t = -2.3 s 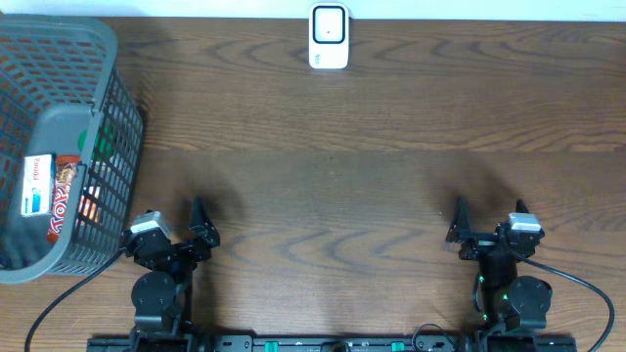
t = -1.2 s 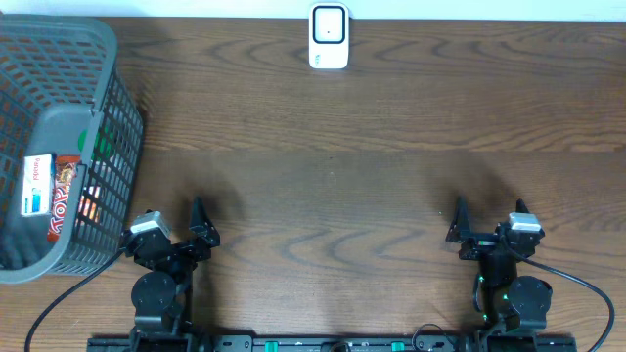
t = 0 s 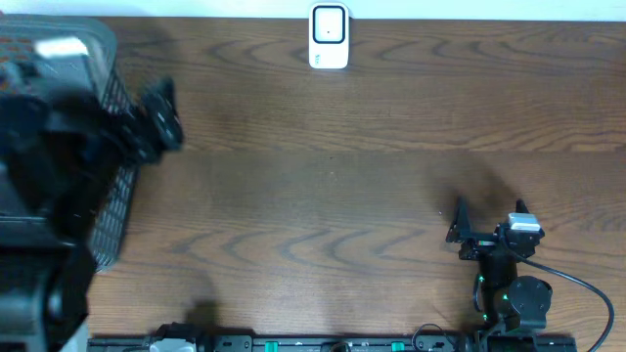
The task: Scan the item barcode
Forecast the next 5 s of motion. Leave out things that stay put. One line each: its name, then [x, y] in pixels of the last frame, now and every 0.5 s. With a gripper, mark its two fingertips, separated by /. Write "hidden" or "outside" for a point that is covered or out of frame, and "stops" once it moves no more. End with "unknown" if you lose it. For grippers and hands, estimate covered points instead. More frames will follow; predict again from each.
white jar with green lid: hidden hidden [98, 147] [98, 147] [98, 149] [99, 152] [99, 154] [94, 162] [94, 162] [92, 163] [87, 173]
small orange packet: hidden hidden [88, 204] [88, 204] hidden hidden hidden hidden hidden hidden [91, 217]
red candy bar: hidden hidden [62, 198] [62, 198] [62, 198] [62, 198] [59, 198] [54, 201] [54, 201] [53, 202] [48, 207]
robot's left gripper: [88, 83]/[163, 78] outside/[25, 66] [8, 146]/[39, 100] [54, 169]/[79, 130] [80, 162]/[105, 126] [97, 184]/[123, 152] [87, 188]/[116, 157] [54, 182]/[89, 151] [50, 177]/[93, 148] [56, 169]/[101, 143] [57, 194]/[97, 165]

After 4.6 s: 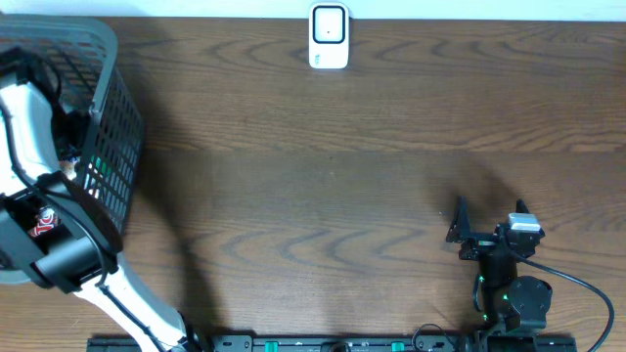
white jar with green lid: [92, 163] [86, 175] [81, 176] [65, 159] [46, 101] [143, 93] [270, 101] [308, 124] [323, 150] [338, 176] [335, 177]
robot's left gripper: [55, 177]/[99, 151] [63, 197]/[102, 167] [69, 196]/[102, 172] [48, 176]/[83, 149] [21, 129]/[58, 93] [161, 98]/[200, 80] [264, 111]/[306, 106] [285, 143]/[323, 142] [307, 164]/[343, 170] [316, 179]/[355, 188] [316, 149]/[366, 161]

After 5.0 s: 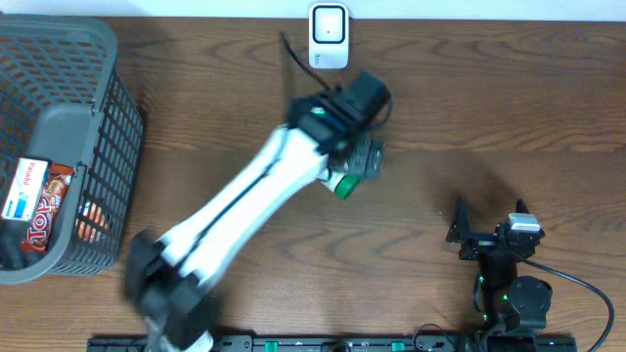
small orange packet: [91, 221] [91, 221] [91, 221] [91, 221] [91, 221] [91, 221] hidden hidden hidden [152, 121] [219, 146]
robot's left gripper: [316, 149]/[366, 161] outside/[54, 89] [10, 211]/[31, 155] [53, 253]/[61, 204] [71, 256]/[69, 210] [85, 241]/[83, 196] [94, 239]/[92, 203] [105, 225]/[104, 199] [48, 163]/[43, 131] [78, 130]/[77, 94] [219, 154]/[245, 132]

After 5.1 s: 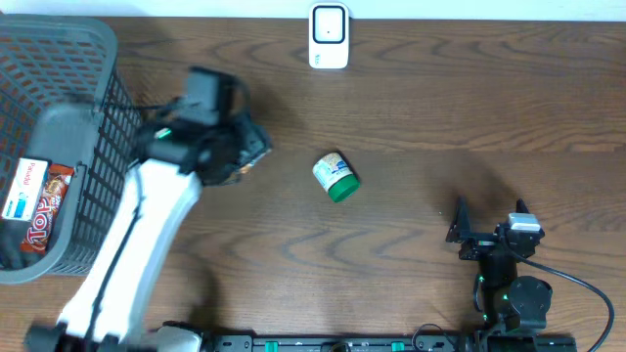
small orange packet: [248, 156] [270, 172] stops
robot's left gripper: [233, 158]/[262, 139] [259, 179]/[286, 168] [235, 133]/[284, 116] outside/[10, 97] outside outside/[58, 176] [18, 211]/[72, 197] [30, 214]/[80, 200] [34, 205]/[74, 192] [33, 212]/[81, 193] [29, 213]/[77, 189]

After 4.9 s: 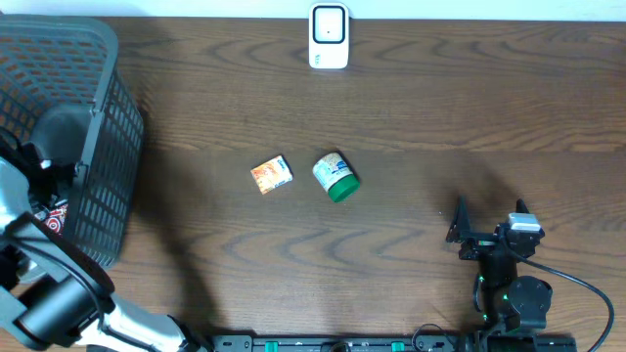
red candy bar: [57, 208] [58, 208] [60, 209] [60, 209] [61, 210] [69, 213] [71, 214] [71, 214] [65, 205] [50, 181] [34, 158]
robot's left gripper: [29, 212]/[78, 190] [23, 220]/[70, 193] [41, 234]/[85, 207] [49, 223]/[81, 202] [54, 217]/[75, 203] [39, 196]/[59, 181] [11, 205]/[56, 172] [55, 228]/[94, 199] [60, 216]/[78, 203] [59, 202]/[72, 191] outside/[12, 143]

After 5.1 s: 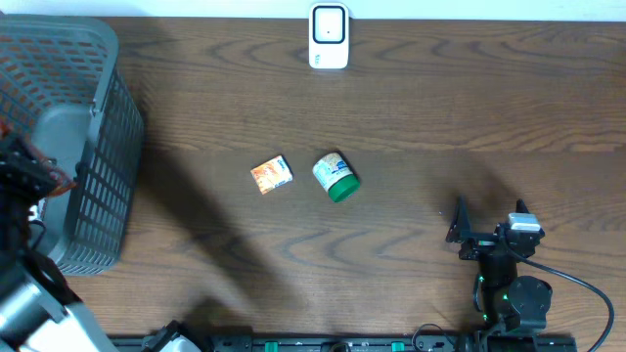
red candy bar: [31, 154] [190, 146] [308, 155] [389, 180] [399, 177] [408, 174] [405, 198] [399, 216] stops
robot's left gripper: [3, 145]/[20, 133] [191, 118]/[203, 118] [328, 149]/[339, 152] [388, 173]/[398, 178] [398, 171]/[407, 176] [413, 165]/[420, 172] [407, 163]/[407, 181] [385, 140]/[376, 175] [298, 50]/[296, 99] [156, 15]/[166, 39] [14, 86]/outside

